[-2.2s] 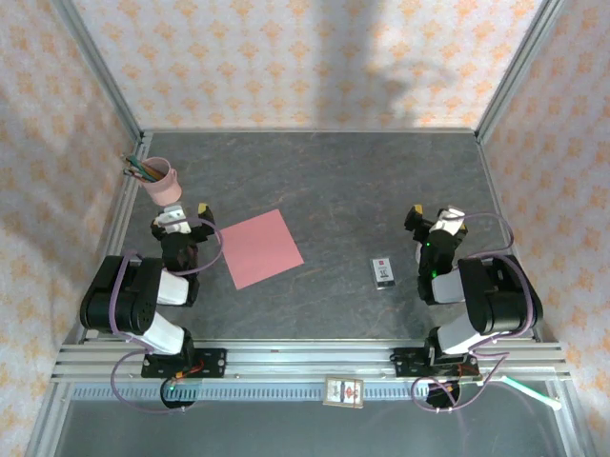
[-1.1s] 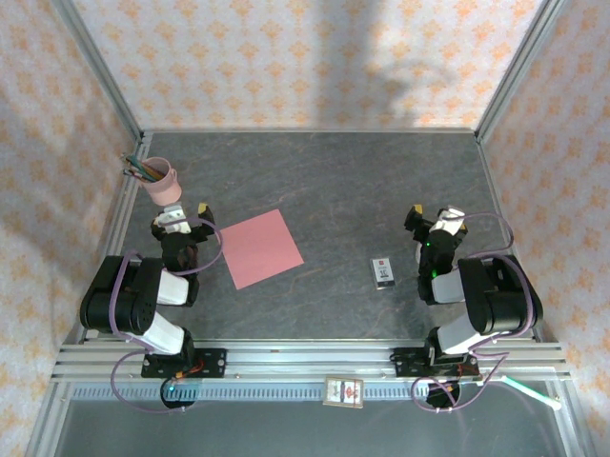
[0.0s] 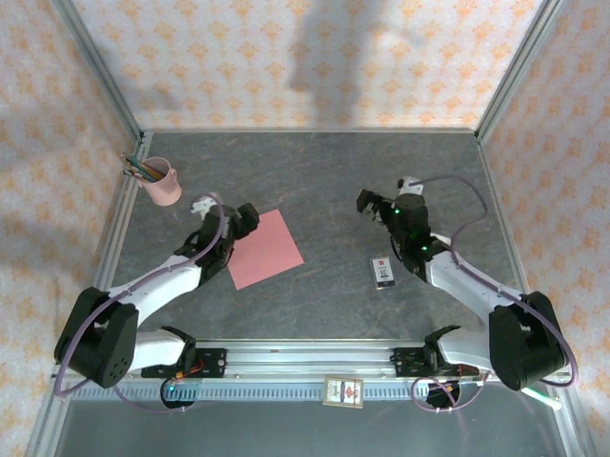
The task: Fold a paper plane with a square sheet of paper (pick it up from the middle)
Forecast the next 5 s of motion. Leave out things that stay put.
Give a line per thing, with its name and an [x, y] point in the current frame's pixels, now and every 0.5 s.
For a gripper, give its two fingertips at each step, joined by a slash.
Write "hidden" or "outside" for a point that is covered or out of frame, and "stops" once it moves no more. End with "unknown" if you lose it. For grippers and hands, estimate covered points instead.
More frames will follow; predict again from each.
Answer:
pink square paper sheet: [259, 248] [259, 248] [259, 248] [261, 247] [269, 243] [284, 240] stops
robot's left gripper: [219, 224]/[247, 209] [239, 239]/[269, 226] [240, 244]/[270, 234] [242, 247]/[272, 237] [256, 236]/[287, 233] [270, 227]/[301, 229] [268, 234]/[300, 235] [271, 233]/[302, 235] stops
robot's right gripper: [368, 192]/[397, 201] [366, 217]/[395, 223] [365, 217]/[395, 223] [365, 218]/[394, 224] [366, 218]/[395, 225] [367, 221]/[396, 228] stops

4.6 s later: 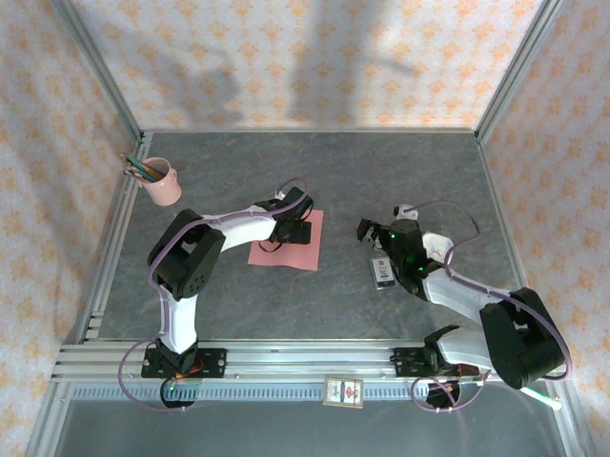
pink square paper sheet: [287, 239] [288, 238] [292, 237] [306, 241] [321, 245] [310, 255] [307, 257] [308, 258] [305, 256] stops
robot's left gripper: [273, 233]/[301, 235] [275, 232]/[300, 234] [284, 231]/[299, 231] [313, 224]/[321, 223] [314, 241]/[321, 238] [304, 252]/[311, 248] [300, 254]/[307, 251] [298, 254]/[309, 251] [297, 254]/[307, 251] stops
robot's right gripper: [366, 222]/[396, 229] [366, 223]/[395, 230] [366, 224]/[395, 231] [367, 221]/[397, 228] [355, 219]/[381, 223] [333, 246]/[338, 246] [318, 249]/[320, 248] [315, 250]/[316, 250] [312, 247]/[314, 247] [314, 242]/[318, 242] [323, 237]/[327, 236]

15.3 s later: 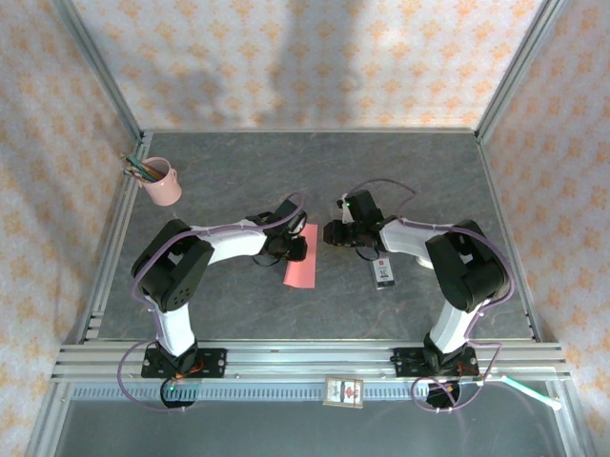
robot's right gripper: [326, 236]/[333, 236] [326, 236]/[333, 236] [329, 238]/[336, 239] [332, 236]/[340, 236] [330, 239]/[338, 239] [325, 244]/[332, 245] [321, 237]/[328, 237] [322, 236]/[329, 236] [321, 238]/[328, 238] [313, 247]/[315, 248] [312, 249]/[313, 250]

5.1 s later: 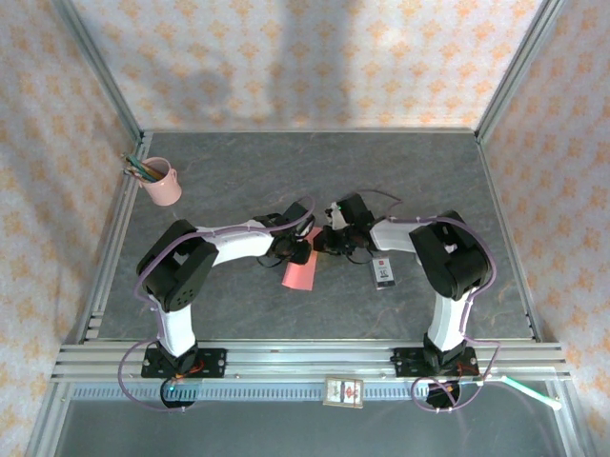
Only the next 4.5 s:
robot's left gripper: [292, 255]/[301, 258] [292, 255]/[301, 258] [292, 255]/[301, 258] [293, 252]/[305, 256] [280, 252]/[295, 256] [275, 255]/[290, 259] [289, 248]/[300, 249] [297, 255]/[304, 254] [291, 252]/[298, 251] [287, 253]/[294, 252]

